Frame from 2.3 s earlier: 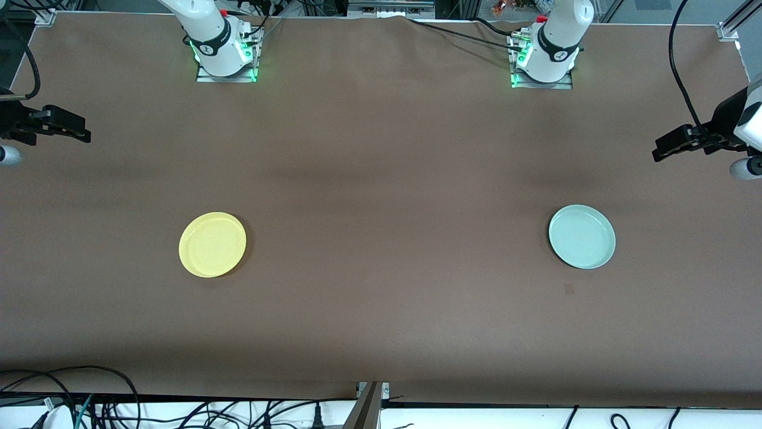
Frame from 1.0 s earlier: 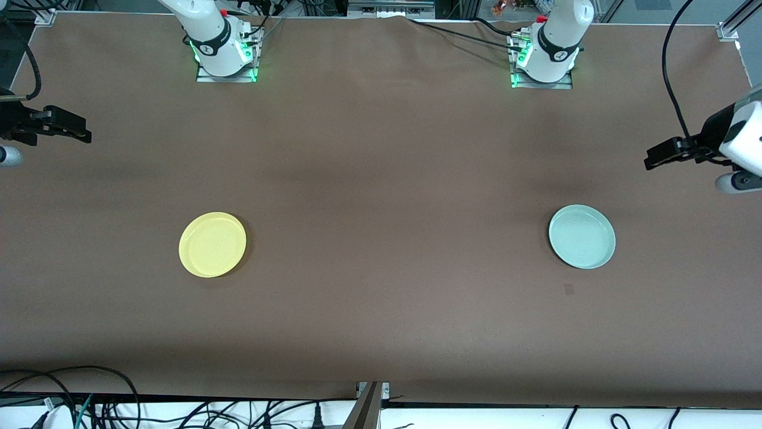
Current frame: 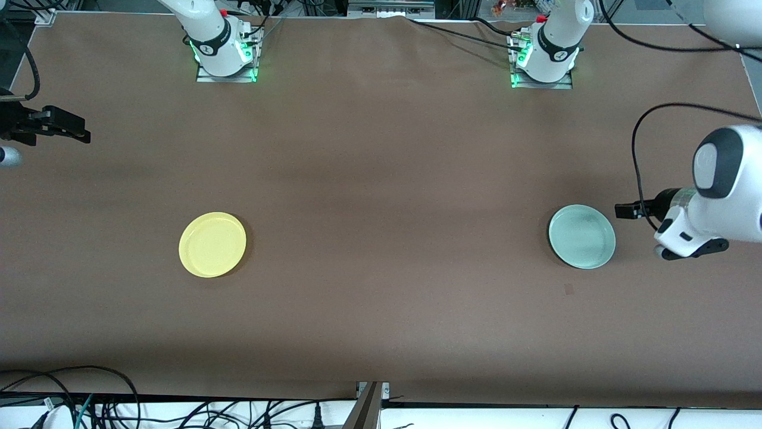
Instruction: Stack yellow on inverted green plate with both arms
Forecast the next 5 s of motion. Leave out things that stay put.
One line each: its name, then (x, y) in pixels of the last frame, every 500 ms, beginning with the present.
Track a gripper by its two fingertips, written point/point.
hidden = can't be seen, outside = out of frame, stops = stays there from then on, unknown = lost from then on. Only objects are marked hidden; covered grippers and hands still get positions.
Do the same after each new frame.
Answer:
pale green plate: (582, 236) (582, 236) (582, 236) (583, 236) (581, 235) (576, 235) (540, 233) (485, 227) (436, 221) (409, 220) (412, 226)
robot's left gripper: (618, 207)/(656, 200) (610, 224)/(641, 217) (603, 232)/(631, 227) (605, 228)/(611, 228) (606, 226)/(608, 226) (612, 227)/(613, 227) (582, 230)/(583, 230) (509, 215)/(510, 215) (467, 213)/(468, 213) (427, 208)/(428, 208) (426, 212)/(426, 212)
robot's right gripper: (36, 140)/(86, 138) (36, 141)/(86, 138) (38, 142)/(87, 139) (43, 147)/(92, 144) (54, 167)/(101, 165) (83, 199)/(123, 198) (119, 228)/(152, 230) (149, 226)/(177, 230) (158, 226)/(185, 231) (168, 231)/(193, 234) (173, 233)/(193, 235)

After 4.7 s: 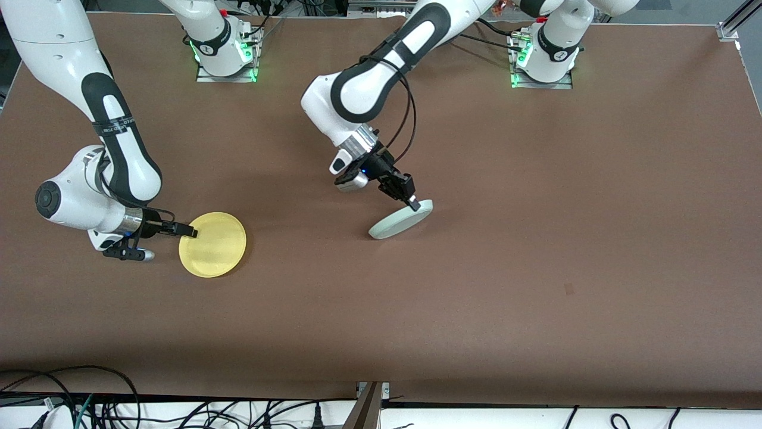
pale green plate: (401, 219) (413, 225) (412, 220) (402, 208) (392, 197) (382, 189) (377, 195) stops
yellow plate: (213, 244) (213, 244) (211, 244) (212, 243) (213, 243) (213, 241) (207, 234) (216, 226) (255, 220) (313, 211) (355, 194)
robot's left gripper: (417, 209)/(418, 209) (431, 214)/(432, 213) (425, 205)/(425, 205) (414, 196)/(414, 196) (397, 182)/(401, 177) (369, 169)/(383, 164) (330, 176)/(352, 179) (321, 179)/(354, 180) (351, 190)/(389, 187) (434, 182)/(478, 178) (512, 144)/(562, 141)
robot's right gripper: (169, 231)/(194, 234) (178, 234)/(191, 235) (183, 235)/(188, 235) (185, 235)/(185, 235) (186, 236)/(186, 237) (185, 239)/(185, 239) (174, 236)/(175, 236) (175, 228)/(176, 228) (222, 222)/(223, 221) (276, 217)/(277, 217) (330, 191)/(331, 191)

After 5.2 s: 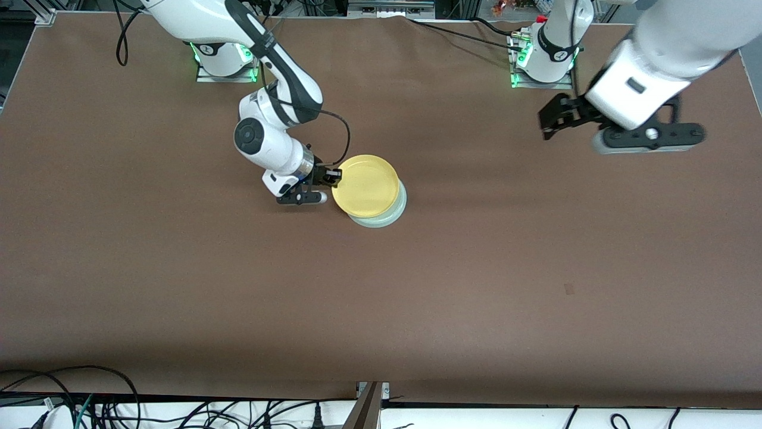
robot's left gripper: (545, 134)/(596, 132) (631, 113)/(682, 112) (633, 124)/(679, 123) (641, 139)/(689, 137) (644, 138)/(693, 138) (645, 138)/(694, 138) (637, 143)/(686, 144) stops
robot's right gripper: (334, 186)/(335, 186) (343, 178)/(343, 178) (343, 184)/(344, 183) (342, 184)/(346, 184) (317, 196)/(342, 196) (218, 212)/(254, 210) (142, 200)/(183, 197) (84, 167)/(129, 167) (33, 127)/(83, 129) (38, 127)/(90, 128) (42, 131)/(93, 132)

